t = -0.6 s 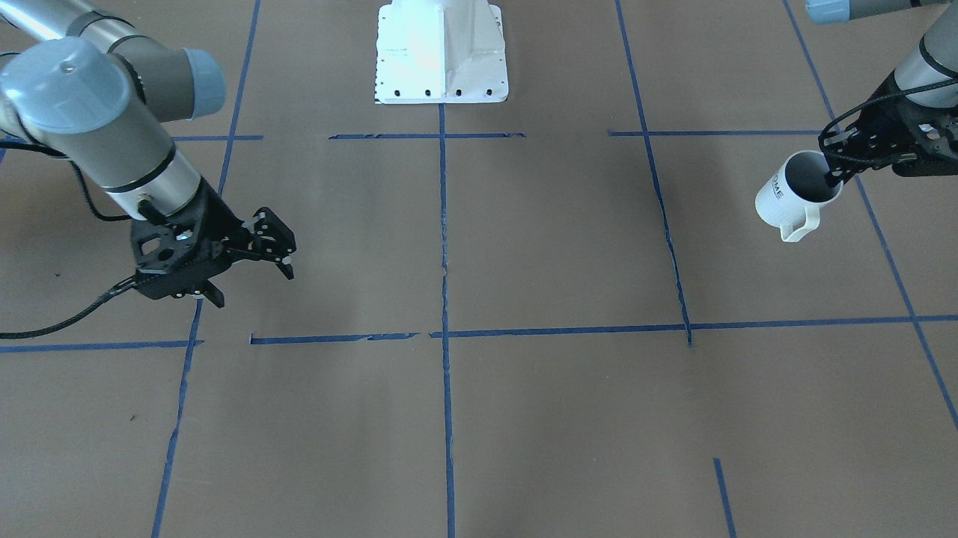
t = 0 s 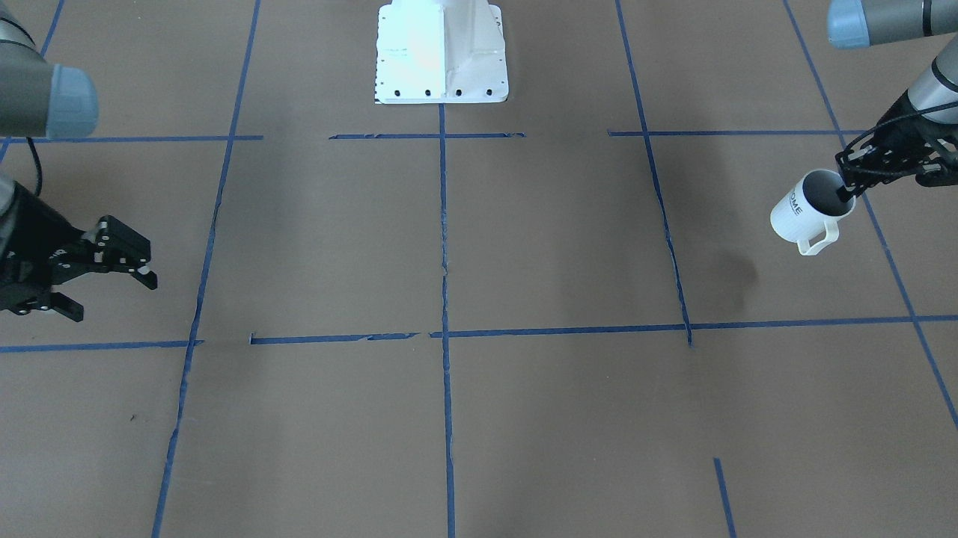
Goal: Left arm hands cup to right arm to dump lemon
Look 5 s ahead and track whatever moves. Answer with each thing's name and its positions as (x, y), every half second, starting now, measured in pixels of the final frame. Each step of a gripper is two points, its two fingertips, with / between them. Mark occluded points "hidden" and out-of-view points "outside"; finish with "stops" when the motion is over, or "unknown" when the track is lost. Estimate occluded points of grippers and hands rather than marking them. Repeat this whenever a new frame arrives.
white mug: (811, 211) (800, 218) (788, 226) (781, 230) stops
robot's left gripper: (845, 197)/(843, 197) (835, 219)/(833, 219) (812, 218)/(807, 218) (842, 207)/(802, 205) (957, 186)/(901, 177) outside outside outside stops
robot's right gripper: (148, 284)/(79, 314) (45, 266)/outside outside outside outside outside outside outside stops

